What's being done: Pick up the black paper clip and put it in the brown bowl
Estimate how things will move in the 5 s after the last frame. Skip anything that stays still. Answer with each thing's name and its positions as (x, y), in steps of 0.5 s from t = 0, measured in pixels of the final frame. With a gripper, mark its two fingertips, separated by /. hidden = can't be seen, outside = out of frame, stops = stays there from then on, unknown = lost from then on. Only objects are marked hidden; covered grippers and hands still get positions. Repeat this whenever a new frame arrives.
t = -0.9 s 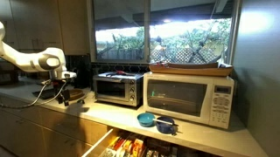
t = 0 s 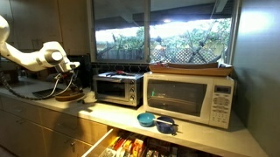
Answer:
gripper: (82, 92)/(75, 92) (84, 93)/(76, 91) (83, 93)/(75, 91) (80, 100)/(69, 98) (82, 98)/(71, 98) (83, 95)/(72, 98) (83, 96)/(72, 99) (86, 96)/(76, 100) (87, 98)/(78, 101) (86, 100)/(80, 102) (84, 100)/(81, 101)

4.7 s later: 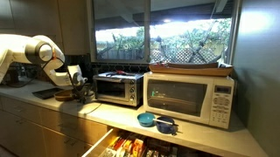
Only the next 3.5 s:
black binder clip: (81, 102) (78, 97) (75, 92) (73, 89) (72, 92) hidden hidden hidden
gripper: (85, 101)/(81, 102) (81, 97)/(78, 98) (74, 85)/(71, 86) (76, 86)/(73, 88) (73, 89)/(70, 90) (75, 86)/(68, 89) (79, 79)/(70, 82) (75, 69)/(65, 72)

